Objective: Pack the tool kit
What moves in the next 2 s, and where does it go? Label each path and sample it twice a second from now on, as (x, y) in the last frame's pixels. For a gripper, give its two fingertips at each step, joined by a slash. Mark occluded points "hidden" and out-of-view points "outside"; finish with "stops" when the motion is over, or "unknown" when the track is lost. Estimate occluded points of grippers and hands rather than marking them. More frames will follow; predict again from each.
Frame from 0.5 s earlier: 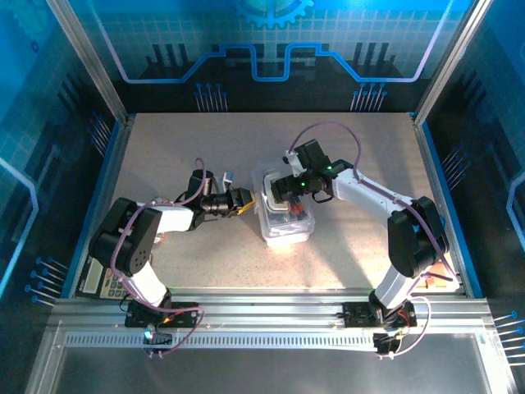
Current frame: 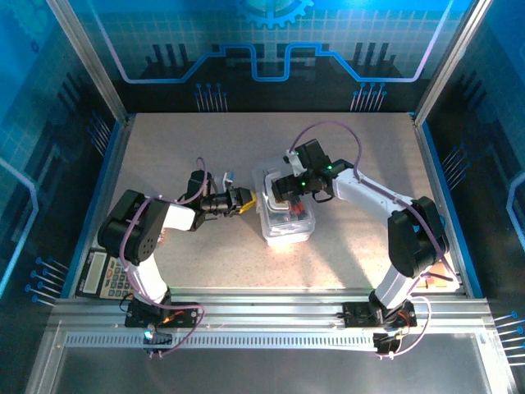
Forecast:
robot's left gripper: (255, 202)/(257, 199) (258, 200)/(260, 196) (256, 198)/(260, 193) (182, 163)/(209, 157) (157, 198)/(186, 192)
robot's right gripper: (278, 194)/(302, 184) (279, 193)/(304, 184) (286, 194)/(311, 186) (332, 180)/(362, 172) (347, 206)/(376, 202)

